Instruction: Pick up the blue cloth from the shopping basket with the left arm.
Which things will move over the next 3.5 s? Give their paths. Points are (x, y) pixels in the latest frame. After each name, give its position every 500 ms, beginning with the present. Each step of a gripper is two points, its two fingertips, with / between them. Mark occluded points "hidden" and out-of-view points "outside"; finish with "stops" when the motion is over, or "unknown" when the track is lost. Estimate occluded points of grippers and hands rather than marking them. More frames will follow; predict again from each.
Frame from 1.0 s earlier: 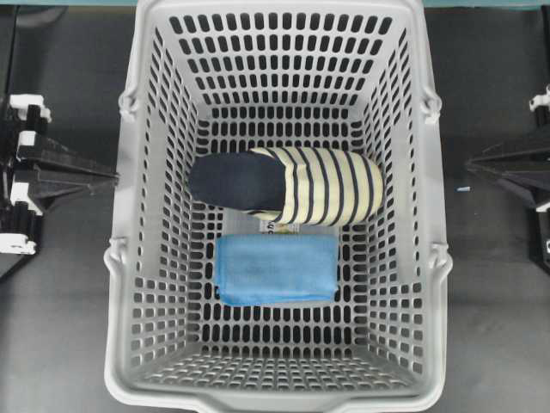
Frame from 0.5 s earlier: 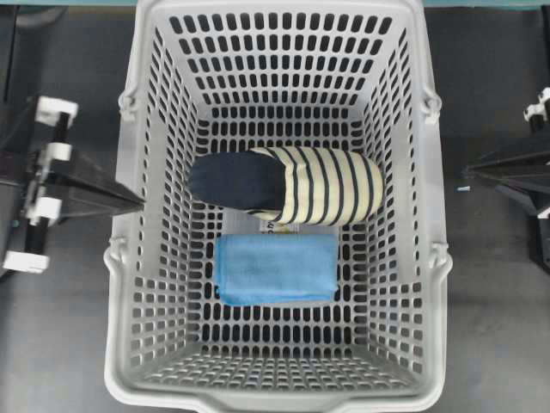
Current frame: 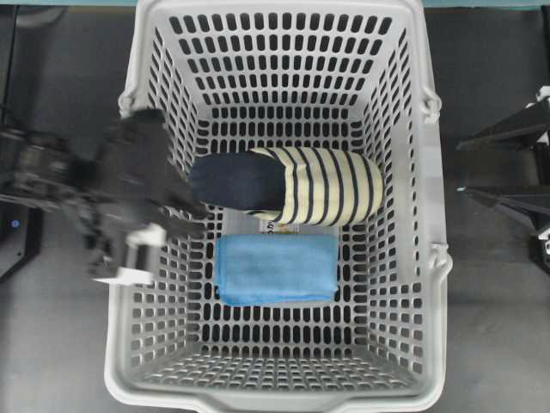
blue cloth: (276, 269) (276, 269) (276, 269) (275, 269) (267, 254) (264, 248) stops
robot's left gripper: (236, 208)/(231, 237) (307, 237)/(298, 302) (304, 251)/(301, 308) (298, 272)/(298, 282) (304, 242)/(303, 256) (302, 233)/(301, 247) stops

